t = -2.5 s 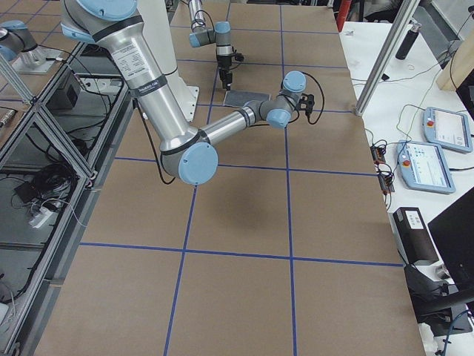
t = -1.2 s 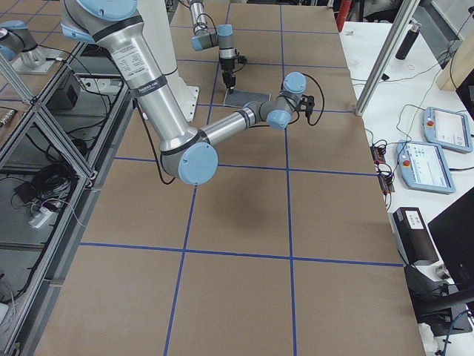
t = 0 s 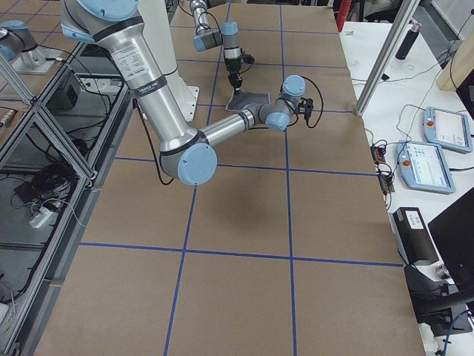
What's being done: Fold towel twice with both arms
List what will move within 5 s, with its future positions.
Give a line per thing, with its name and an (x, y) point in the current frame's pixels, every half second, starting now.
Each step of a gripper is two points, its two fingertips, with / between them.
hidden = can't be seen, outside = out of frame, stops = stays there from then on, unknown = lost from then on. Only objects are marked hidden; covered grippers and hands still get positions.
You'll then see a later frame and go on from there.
grey and pink towel: (261, 102) (268, 100) (272, 99) (275, 99) (278, 99) (280, 99) stops
robot's left gripper: (238, 92)/(238, 92) (255, 86)/(255, 86) (262, 83)/(262, 83) (268, 86)/(269, 86) (279, 85)/(279, 85) (284, 86)/(284, 86) (287, 90)/(287, 90) (288, 94)/(289, 94) (284, 93)/(296, 94) (287, 93)/(300, 93) (290, 95)/(303, 96)

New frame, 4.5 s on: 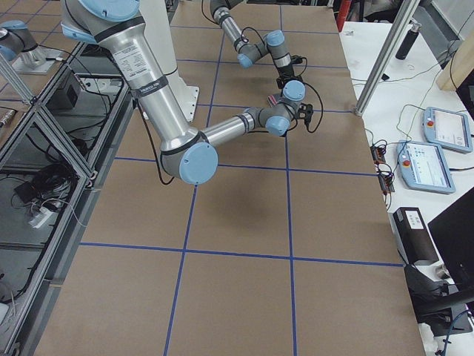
robot's left gripper: (287, 93)/(300, 93) (290, 95)/(303, 96) (292, 98)/(305, 99) (294, 99)/(307, 99) (297, 96)/(310, 96) (295, 92)/(308, 92) (297, 67)/(308, 68) (294, 40)/(300, 43) (290, 11)/(290, 17) outside/(287, 1) outside
robot's right gripper: (284, 115)/(282, 132) (284, 116)/(282, 133) (284, 117)/(282, 134) (284, 118)/(282, 134) (284, 118)/(282, 135) (285, 118)/(282, 134) (291, 118)/(288, 135) (304, 135)/(304, 152) (312, 168)/(317, 187) (310, 196)/(317, 217) (299, 208)/(304, 232)

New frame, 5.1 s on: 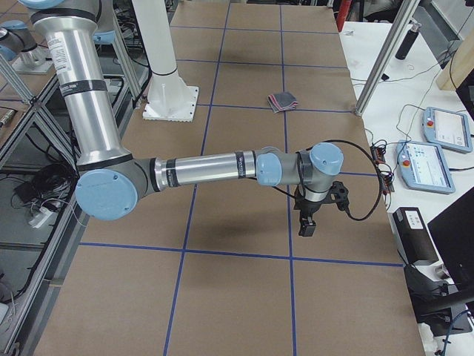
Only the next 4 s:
robot's right gripper: (297, 209)/(301, 233) (284, 213)/(286, 238) (268, 206)/(268, 231) (266, 206)/(265, 231) (265, 216)/(264, 242) (265, 213)/(265, 238) stops

